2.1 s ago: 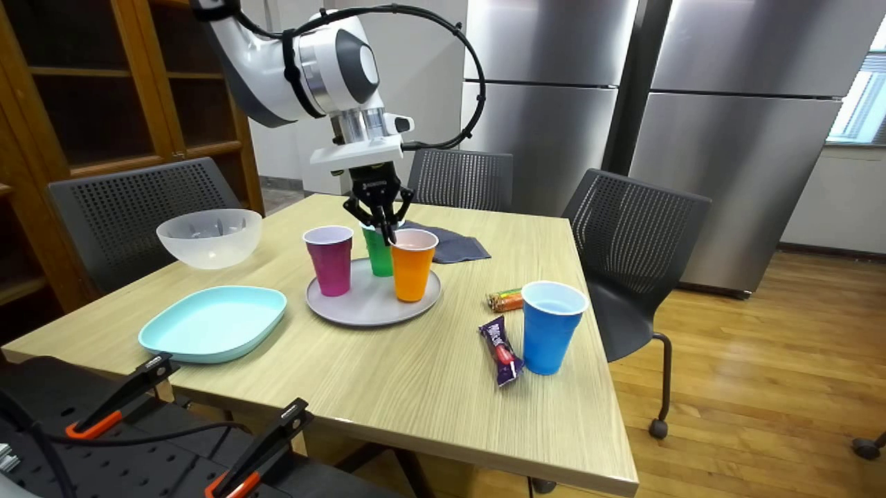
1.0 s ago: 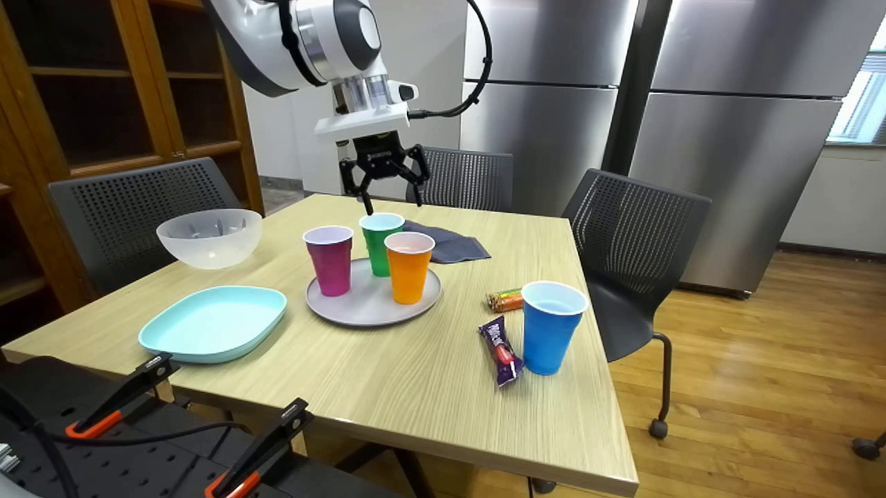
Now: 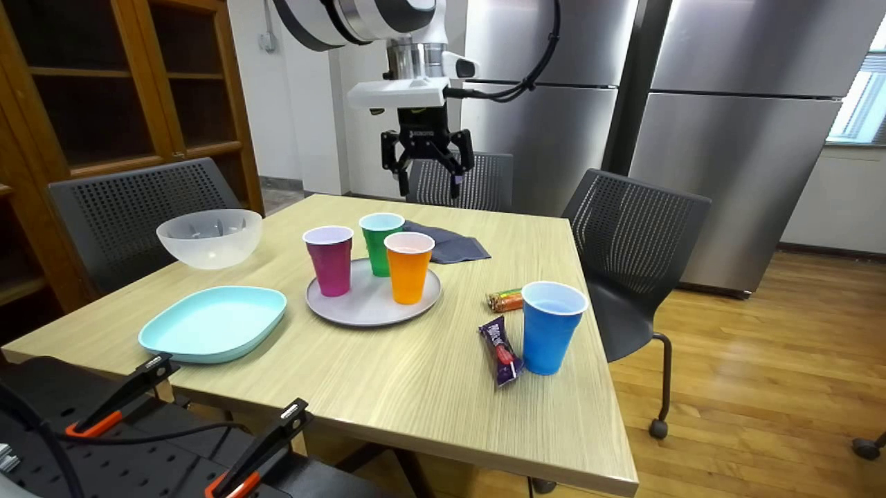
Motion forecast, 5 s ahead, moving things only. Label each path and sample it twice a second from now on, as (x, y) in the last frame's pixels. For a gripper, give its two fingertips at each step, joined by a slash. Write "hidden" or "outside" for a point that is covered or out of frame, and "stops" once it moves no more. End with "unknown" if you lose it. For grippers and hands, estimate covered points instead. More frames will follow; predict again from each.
gripper: (455, 197)/(407, 196) (489, 206)/(440, 201) (526, 224)/(476, 217) (538, 242)/(489, 234) (538, 241)/(489, 233) (548, 250)/(498, 239) (549, 276)/(500, 262) (547, 298)/(500, 283) (541, 304)/(508, 293) (528, 301)/(523, 299) (530, 297)/(527, 296)

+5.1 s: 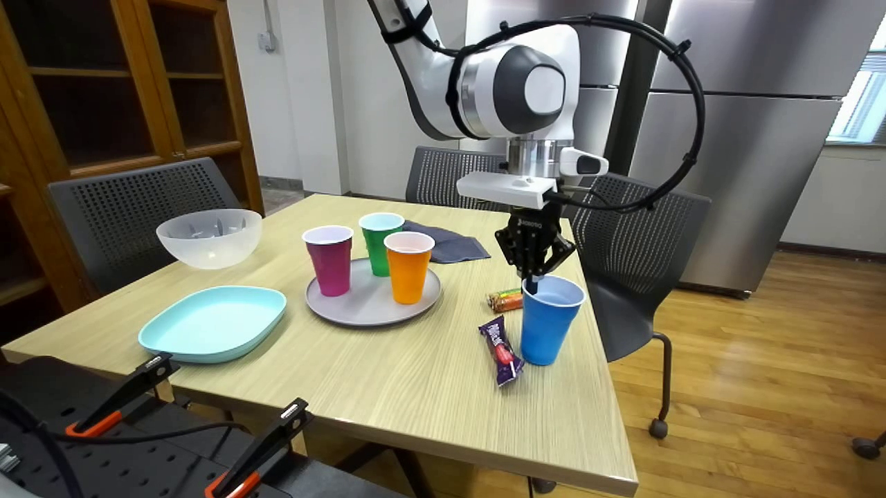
blue plastic cup: (548, 318) (557, 279) (534, 259) (492, 265) (444, 281) (401, 286) (372, 279) (365, 276) (364, 277) (361, 279) (358, 280)
gripper: (531, 296)/(529, 295) (539, 260)/(536, 260) (515, 238)/(513, 237) (473, 244)/(470, 244) (423, 262)/(420, 261) (379, 264)/(377, 264) (350, 257)/(347, 257) (343, 257)/(341, 257) (343, 259)/(340, 259) (339, 263)/(337, 263) (334, 265)/(332, 266)

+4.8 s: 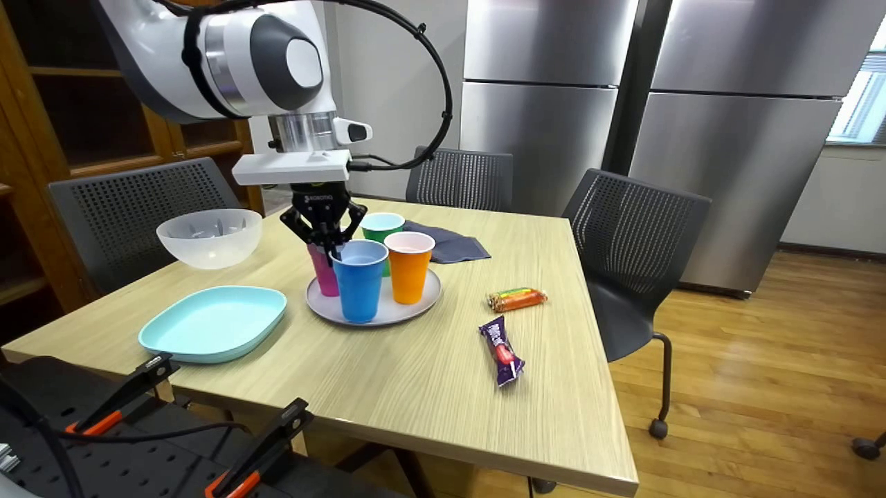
gripper: (336, 265)/(334, 265) (332, 266)/(330, 266) (332, 266)/(330, 266) (344, 265)/(319, 268) (358, 254)/(307, 259) (363, 234)/(310, 237) (394, 203)/(340, 205) (445, 194)/(389, 196) (491, 208)/(431, 209) (491, 209)/(431, 210) (497, 232)/(437, 233)

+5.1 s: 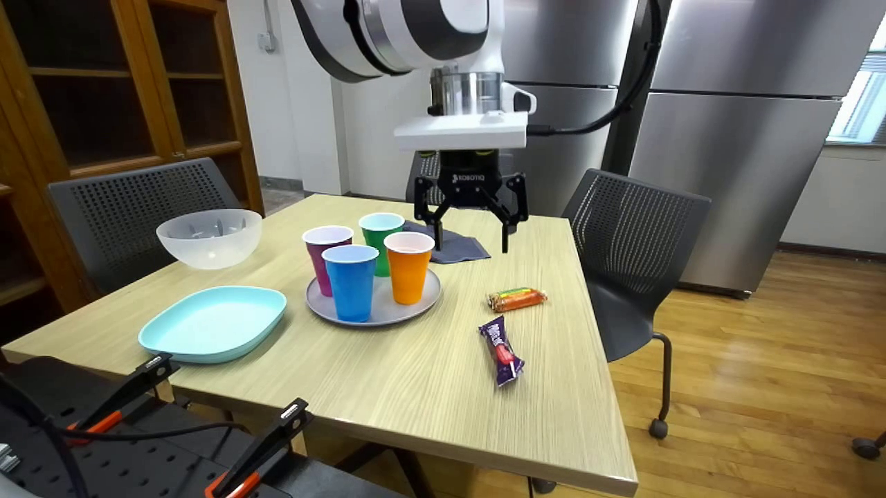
gripper: (503, 251)/(442, 251) (511, 308)/(452, 310) (524, 333)/(469, 338) (523, 336)/(469, 342) (523, 336)/(469, 342) (530, 341)/(475, 347) (533, 348)/(479, 355) (532, 347)/(478, 355) (531, 349)/(477, 356) (519, 356)/(490, 361) (511, 358)/(500, 360)

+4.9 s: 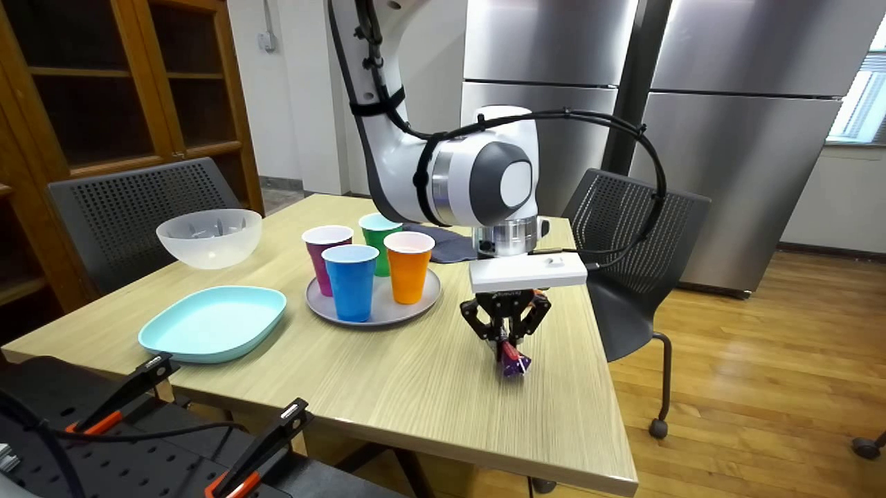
purple snack bar: (509, 350) (511, 345) (507, 313) (490, 282) (455, 259) (406, 245) (369, 234) (335, 230) (299, 232) (255, 246) (210, 270)
gripper: (511, 358)/(499, 360) (511, 355)/(500, 357) (506, 322)/(495, 325) (492, 290)/(480, 292) (460, 264)/(448, 266) (410, 255)/(398, 257) (378, 240)/(365, 242) (342, 236)/(330, 238) (312, 237)/(299, 239) (270, 251)/(258, 253) (219, 279)/(205, 281)

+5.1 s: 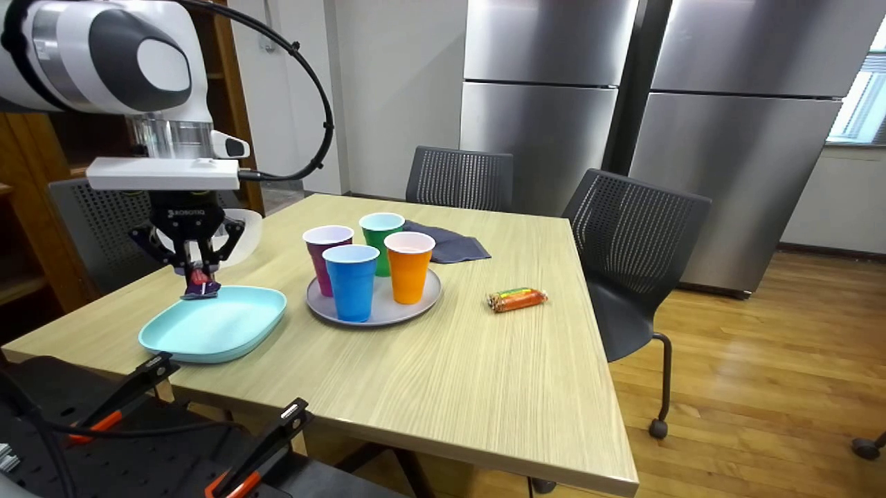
purple snack bar: (198, 278) (182, 304) (184, 320) (192, 327) stops
gripper: (209, 286)/(195, 288) (191, 311)/(177, 312) (193, 325)/(178, 327) (213, 315)/(162, 322) (225, 287)/(160, 298) (240, 257)/(178, 270) (250, 226)/(189, 240) (279, 197)/(219, 211) (338, 173)/(280, 185) (407, 154)/(348, 162) (475, 156)/(417, 156)

